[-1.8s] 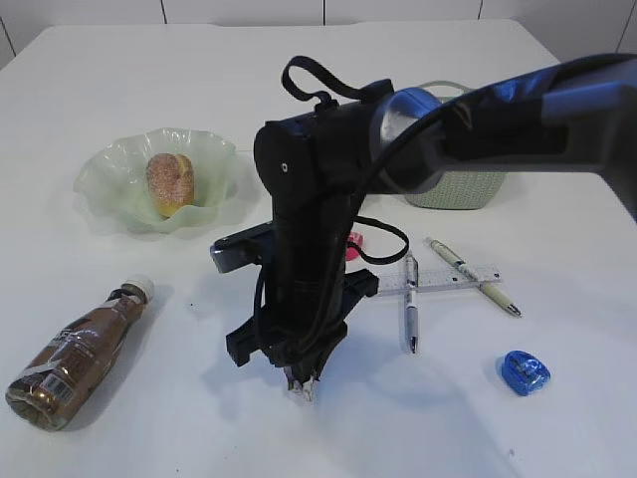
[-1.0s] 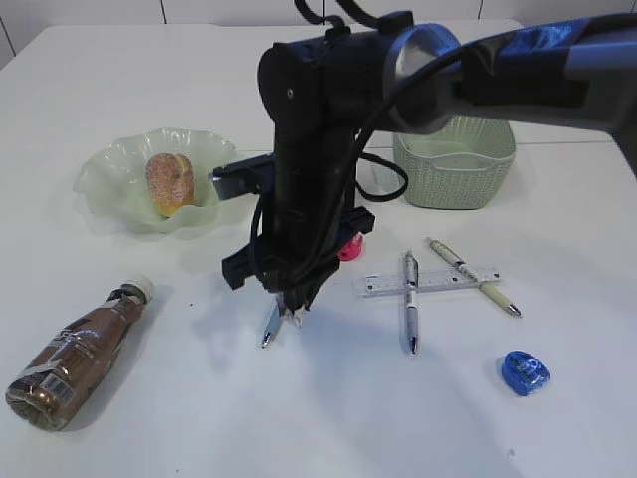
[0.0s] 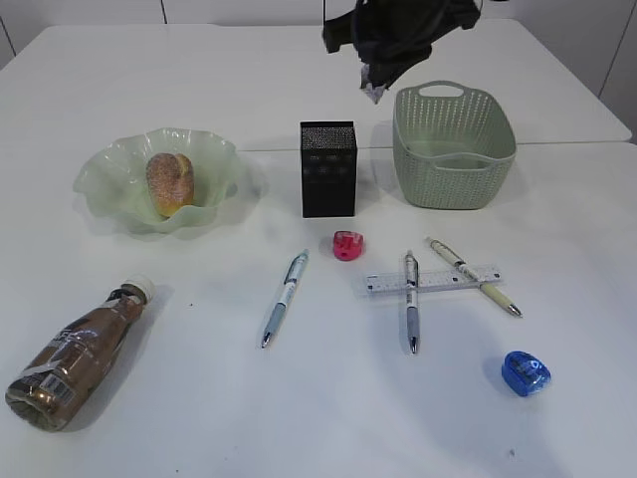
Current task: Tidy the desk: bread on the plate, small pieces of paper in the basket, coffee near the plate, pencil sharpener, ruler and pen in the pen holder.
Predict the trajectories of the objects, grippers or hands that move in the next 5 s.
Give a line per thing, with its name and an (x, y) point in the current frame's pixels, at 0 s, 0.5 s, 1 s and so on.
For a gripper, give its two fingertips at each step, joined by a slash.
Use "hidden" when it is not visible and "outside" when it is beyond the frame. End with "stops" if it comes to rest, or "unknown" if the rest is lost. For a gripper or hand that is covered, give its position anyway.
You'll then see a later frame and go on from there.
small crumpled paper: (372, 85) (422, 82) (455, 93) (459, 125) (456, 145) hidden hidden hidden hidden hidden hidden
robot's left gripper: outside outside outside outside outside outside outside outside outside outside/(21, 211) (21, 259)/(84, 274)
robot's right gripper: (382, 82)/(385, 81) (431, 57)/(434, 57) (472, 94)/(474, 94) (462, 116)/(465, 115) (440, 134)/(475, 130) (469, 110)/(509, 106) (515, 44)/(562, 41) (576, 15)/(631, 14) outside outside outside

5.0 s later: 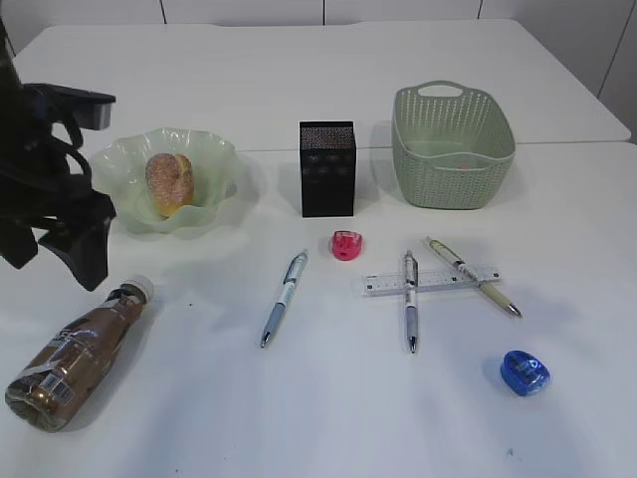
brown coffee bottle: (78, 356) (78, 356) (78, 357) (78, 358) (78, 359) (72, 365) (67, 359) (66, 316) (77, 253) (96, 220) (104, 210)
robot's left gripper: (26, 263)/(89, 280) (55, 290)/(113, 309) (71, 315)/(123, 334) (79, 329)/(130, 348) (86, 330)/(127, 345) (88, 344)/(112, 353) (87, 342)/(111, 351) (81, 285)/(108, 292) (79, 213)/(107, 219) (115, 193)/(141, 198) (85, 152)/(113, 154)

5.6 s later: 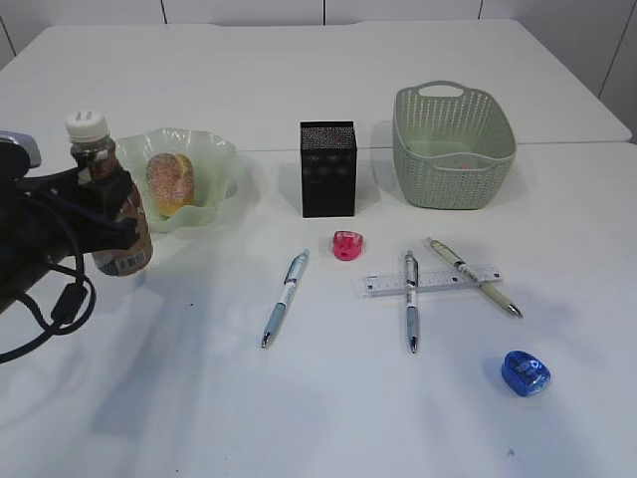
brown coffee bottle: (112, 198) (116, 243) (117, 237) (117, 231) stops
robot's left gripper: (98, 179)/(125, 182) (106, 223)/(132, 226) (105, 216)/(131, 219) (105, 212)/(131, 215) (96, 211)/(139, 215) (86, 198)/(133, 202) (68, 173)/(118, 178) (41, 127)/(93, 130) (7, 110)/(58, 113) outside outside
robot's right gripper: outside outside outside outside outside outside outside outside outside outside (608, 199)/outside

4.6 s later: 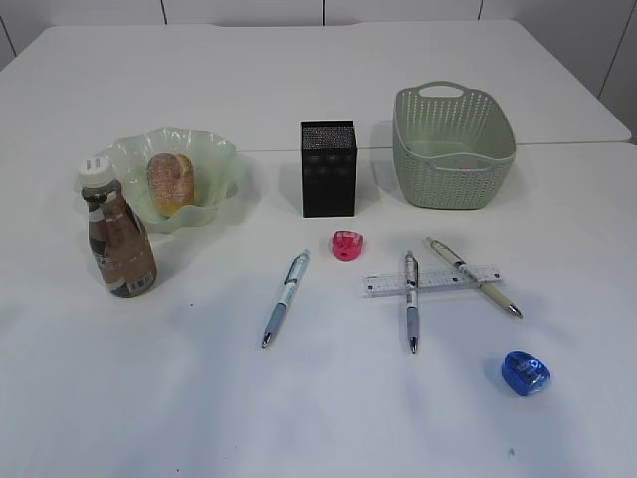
robot's right gripper: outside (597, 217)/outside (511, 284)/(557, 266) (505, 314)/(547, 294) (509, 355)/(549, 333) (506, 368)/(546, 346) (504, 364)/(543, 342) (505, 372)/(543, 349) (503, 379)/(541, 357) (503, 380)/(540, 358) (504, 388)/(542, 366)

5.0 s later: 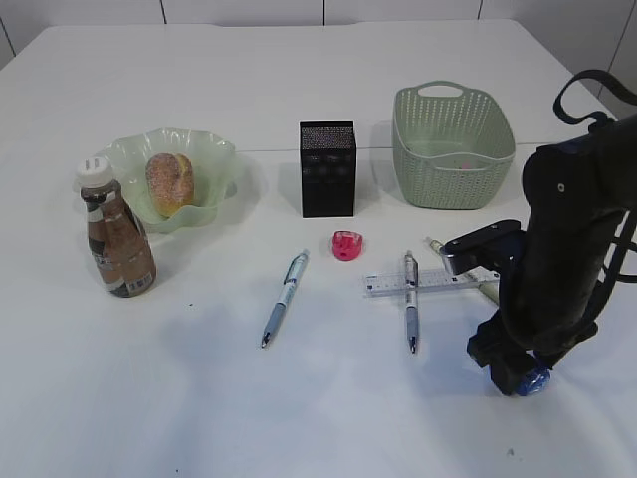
blue pencil sharpener: (526, 373) (525, 374) (525, 374) (525, 373) (526, 367) (481, 304) (423, 147) (383, 107) (343, 66) (332, 74) (332, 94)
robot's right gripper: (504, 388)/(542, 366) (506, 392)/(544, 370) (505, 397)/(543, 375) (510, 392)/(537, 377) (509, 384)/(537, 370) (463, 322)/(492, 314) (406, 168)/(433, 162) (354, 91)/(379, 85) (332, 82)/(356, 73) (324, 90)/(348, 80) (324, 108)/(347, 100)

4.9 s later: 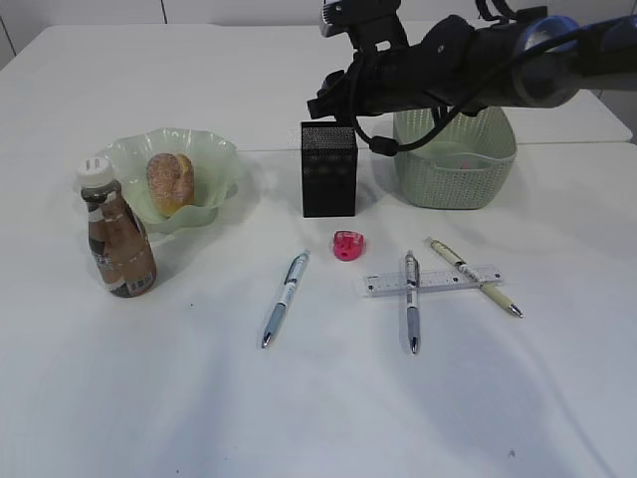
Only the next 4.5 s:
blue pencil sharpener: (332, 91) (331, 109) (331, 109) hidden hidden hidden hidden hidden hidden hidden
robot's right gripper: (325, 103)/(347, 94) (324, 120)/(347, 112) (324, 120)/(347, 112) (324, 120)/(347, 113) (320, 125)/(344, 118) (317, 125)/(346, 118) (309, 119)/(338, 112) (342, 134)/(369, 121) (390, 152)/(426, 148) (379, 168)/(415, 161)

